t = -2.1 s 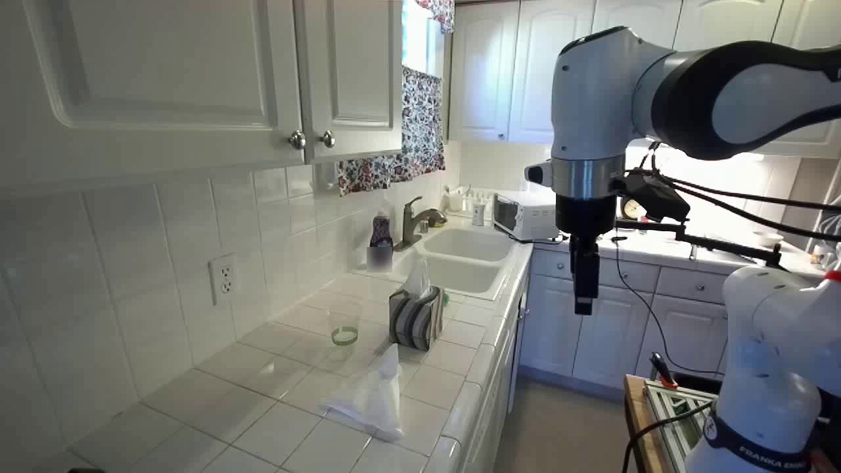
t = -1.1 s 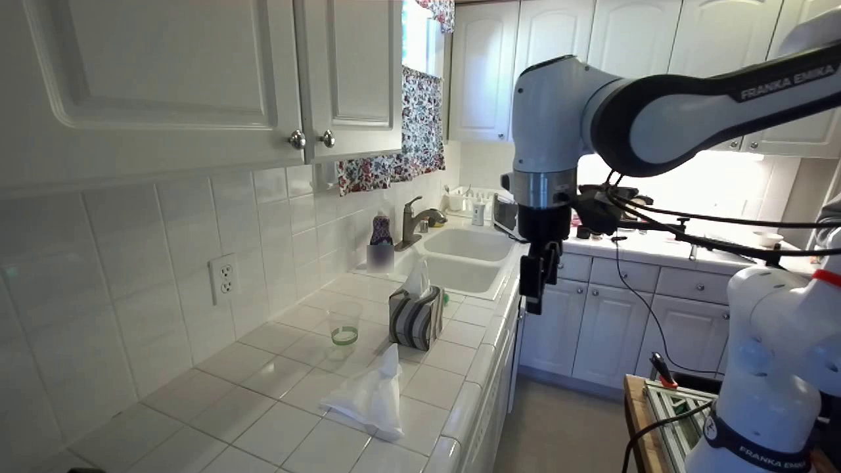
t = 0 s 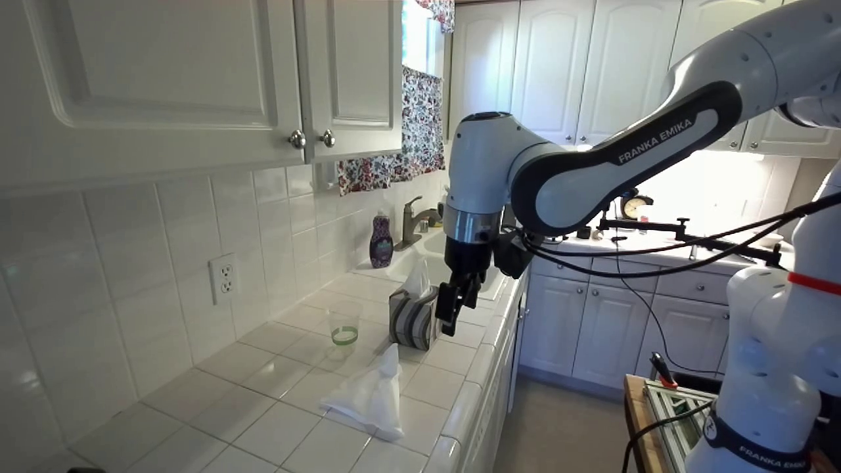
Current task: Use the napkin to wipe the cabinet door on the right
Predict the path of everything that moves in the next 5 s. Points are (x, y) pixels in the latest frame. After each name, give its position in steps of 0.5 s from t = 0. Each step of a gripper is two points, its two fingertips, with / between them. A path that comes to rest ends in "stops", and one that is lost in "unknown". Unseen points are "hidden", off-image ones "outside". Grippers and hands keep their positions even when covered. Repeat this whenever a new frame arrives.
white paper napkin: (369, 399) (369, 399) (369, 399) (369, 399) (369, 399) (369, 399) (369, 400) (368, 402) (374, 398) (380, 368) (376, 332)
gripper: (468, 306)/(448, 332) (442, 312)/(422, 336) (416, 331)/(402, 357) (409, 340)/(395, 367) (411, 347)/(399, 374) (395, 358)/(386, 388) (383, 371)/(377, 400) (378, 393)/(376, 404) (382, 394)/(382, 395) (378, 357)/(378, 357) (377, 319)/(376, 319)

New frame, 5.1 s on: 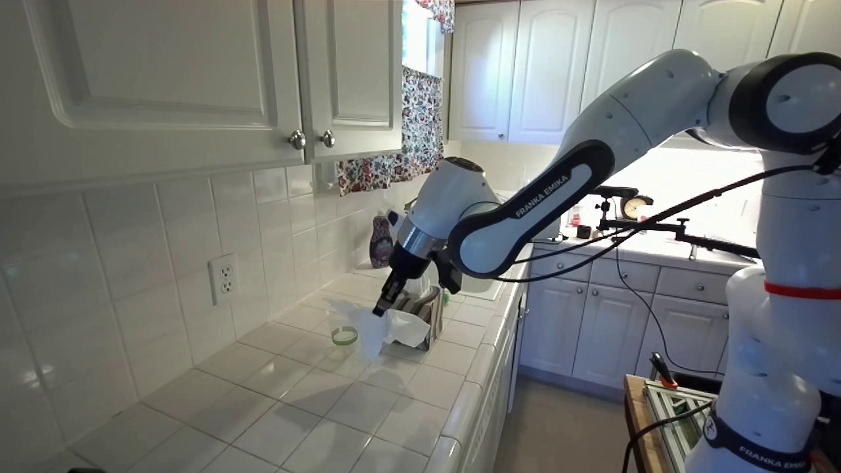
white paper napkin: (376, 327) (380, 283) (384, 252) (383, 237) (383, 223) (382, 208) (382, 196) (381, 183) (387, 167) (390, 161) (395, 163)
gripper: (377, 313)/(377, 313) (379, 269)/(379, 270) (382, 238)/(382, 238) (386, 218)/(386, 218) (385, 214)/(385, 214) (385, 193)/(385, 193) (383, 178)/(383, 178) (386, 168)/(386, 168) (391, 151)/(390, 151) (394, 144)/(393, 144) (397, 145)/(397, 145)

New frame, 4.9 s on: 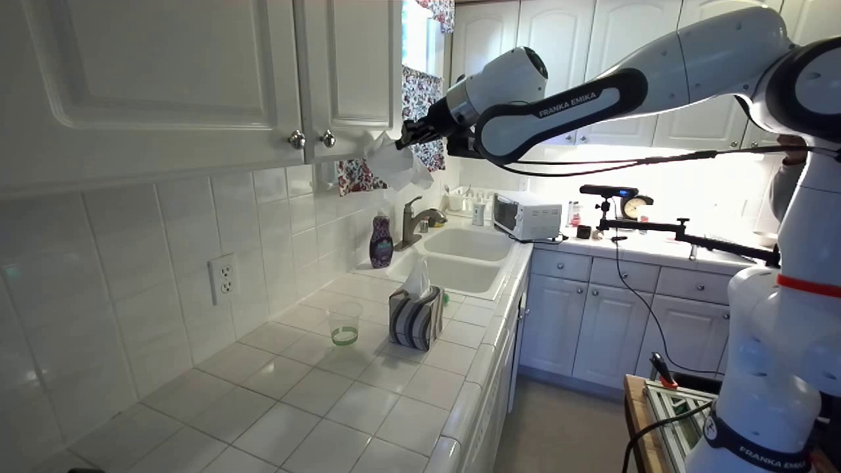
white paper napkin: (396, 163) (388, 163) (380, 167) (373, 172) (376, 170) (382, 166) (388, 162) (389, 165) (381, 171) (373, 176) (368, 177)
gripper: (397, 145)/(397, 145) (383, 143)/(383, 143) (375, 145)/(374, 145) (365, 149)/(365, 149) (357, 150)/(357, 150) (362, 148)/(362, 149) (382, 142)/(381, 142) (383, 145)/(383, 145) (376, 150)/(376, 150) (364, 154)/(364, 154) (360, 155)/(360, 155)

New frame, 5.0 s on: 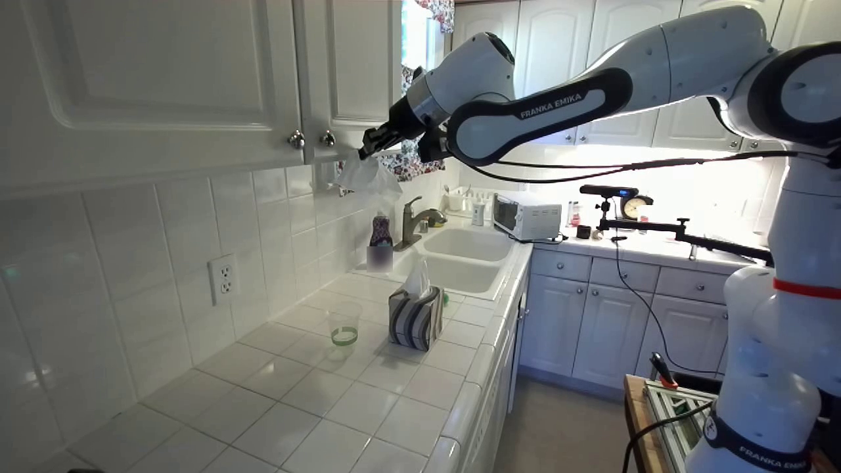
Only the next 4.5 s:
white paper napkin: (368, 177) (369, 176) (381, 166) (390, 168) (368, 191) (371, 225) (378, 260) (384, 294) (384, 325) (384, 355)
gripper: (360, 155)/(360, 155) (361, 154)/(361, 154) (375, 143)/(375, 143) (384, 147)/(384, 147) (371, 171)/(370, 171) (359, 218)/(359, 218) (376, 248)/(375, 248) (381, 272)/(381, 272) (386, 278)/(379, 285) (392, 272)/(376, 288)

